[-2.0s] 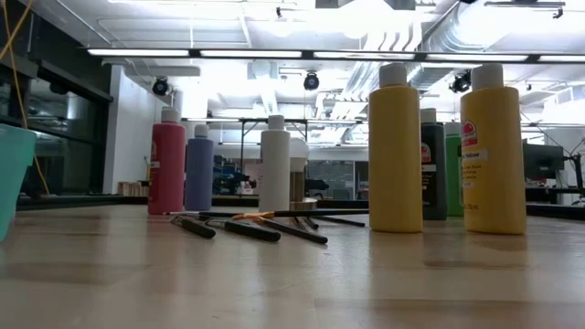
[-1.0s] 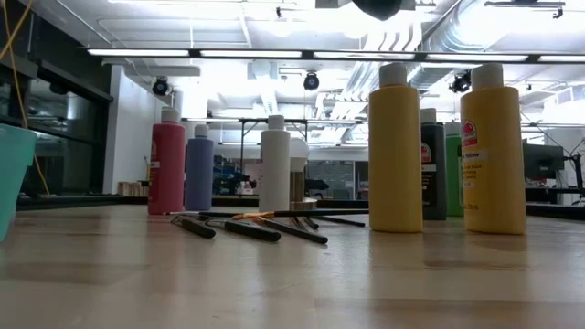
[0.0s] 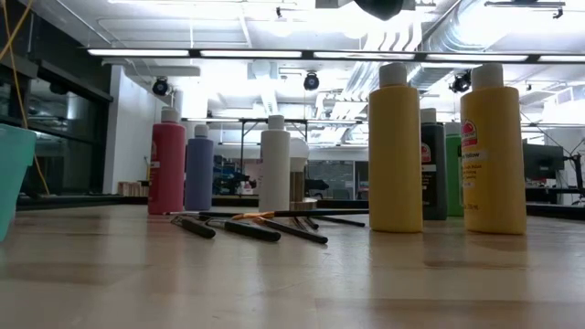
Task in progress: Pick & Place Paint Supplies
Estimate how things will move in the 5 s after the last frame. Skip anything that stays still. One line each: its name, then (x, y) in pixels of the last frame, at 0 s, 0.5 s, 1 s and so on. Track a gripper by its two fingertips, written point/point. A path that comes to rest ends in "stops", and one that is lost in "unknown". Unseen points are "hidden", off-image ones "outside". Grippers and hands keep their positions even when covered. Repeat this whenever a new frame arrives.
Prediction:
robot's right gripper: outside outside outside outside outside outside outside outside outside/(472, 5) (583, 70)/outside (565, 175)/(576, 186)

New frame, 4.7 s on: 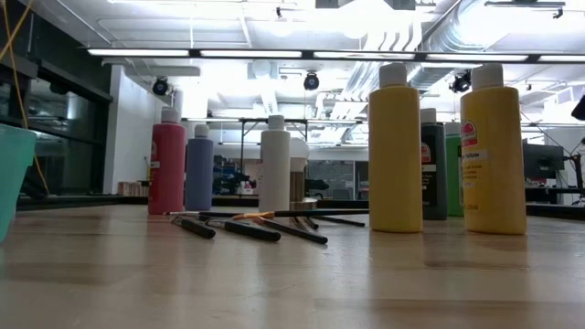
yellow paint bottle: (493, 154) (493, 154) (493, 154) (479, 155) (462, 157) (453, 159) (451, 159) (451, 154) (443, 119) hidden hidden
robot's right gripper: (577, 117)/outside (556, 217)/(571, 219) (513, 242)/(530, 237) (464, 235)/(488, 231) (437, 227)/(462, 223) (433, 228)/(455, 226) (435, 230)/(456, 228) (435, 218)/(453, 214) (430, 189)/(448, 185) (432, 64)/(440, 75) outside

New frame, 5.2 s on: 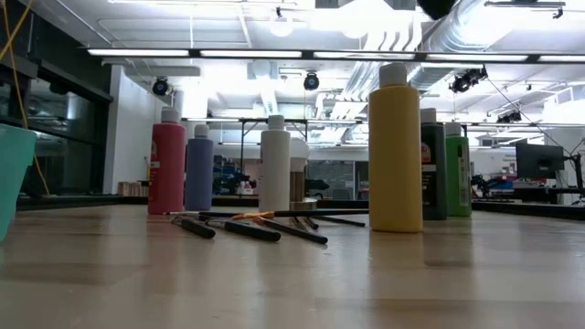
yellow paint bottle: hidden hidden (276, 3) (276, 3) (279, 5) (281, 5) (258, 7) (225, 9) hidden hidden hidden
robot's right gripper: outside outside outside/(264, 13) outside/(264, 15) outside/(268, 22) outside/(269, 21) outside/(271, 29) outside/(282, 33) outside/(293, 37) outside/(294, 41) outside/(295, 43)

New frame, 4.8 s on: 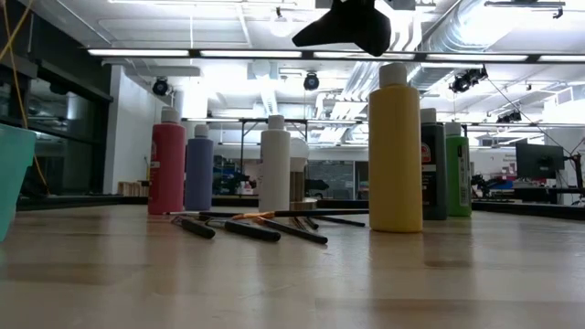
yellow paint bottle: (395, 153) (395, 153) (395, 153) (395, 153) (395, 153) (395, 153) (395, 153) (395, 153) (394, 156) (394, 156) (387, 135)
robot's right gripper: outside/(294, 42) outside/(295, 44) outside/(296, 45) outside/(296, 45) outside/(296, 46) outside/(373, 5) (504, 32)/(501, 71) (414, 149)/(438, 147) (371, 186)/(405, 184) (359, 186)/(390, 187) (367, 177)/(383, 176)

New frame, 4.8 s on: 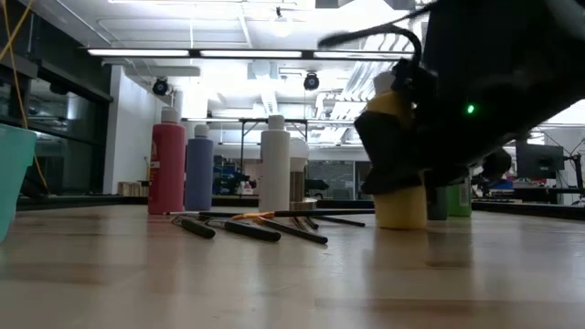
yellow paint bottle: (395, 156) (374, 102) (353, 49) (333, 5) (314, 7) (293, 10) (290, 7) (293, 8) (258, 16) (84, 15) hidden
robot's right gripper: (368, 192)/(387, 192) (356, 101)/(359, 114) outside/(312, 27) outside/(298, 14) outside/(272, 14) outside/(255, 22) outside/(253, 18) outside/(255, 20) outside/(257, 13) outside/(309, 17) outside/(309, 23)

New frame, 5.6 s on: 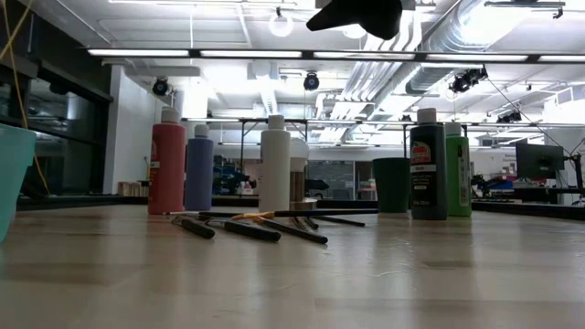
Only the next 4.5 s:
robot's left gripper: outside outside outside outside outside outside outside (168, 5)/outside (171, 12)/(181, 1) (170, 12)/(180, 1)
robot's right gripper: outside/(309, 27) outside/(309, 30) outside/(310, 31) outside/(310, 31) outside/(376, 20) (461, 32)/(485, 58) (449, 156)/(478, 162) (432, 204)/(466, 203) (423, 222)/(457, 211) (407, 213)/(451, 206)

